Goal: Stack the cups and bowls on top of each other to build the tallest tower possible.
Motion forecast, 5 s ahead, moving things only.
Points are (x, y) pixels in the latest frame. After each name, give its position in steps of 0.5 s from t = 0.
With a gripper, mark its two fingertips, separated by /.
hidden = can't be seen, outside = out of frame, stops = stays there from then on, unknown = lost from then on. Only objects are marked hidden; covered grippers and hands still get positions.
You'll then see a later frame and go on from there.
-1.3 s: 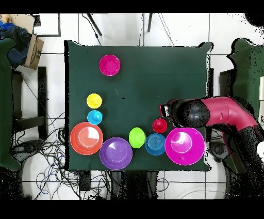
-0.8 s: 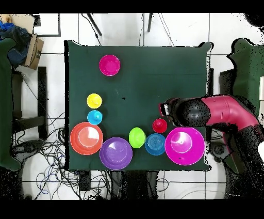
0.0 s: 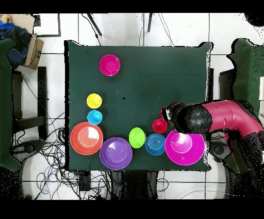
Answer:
gripper: (166, 109)/(175, 107) (169, 113)/(177, 111) (166, 113)/(175, 111) (166, 113)/(175, 111) (166, 113)/(174, 111) (167, 114)/(176, 112) (166, 118)/(175, 115) (167, 124)/(175, 121) (167, 124)/(175, 121) (166, 126)/(174, 122) (165, 130)/(173, 127)

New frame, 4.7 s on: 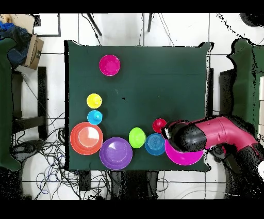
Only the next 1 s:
gripper: (166, 127)/(174, 124) (164, 132)/(172, 128) (162, 135)/(170, 132)

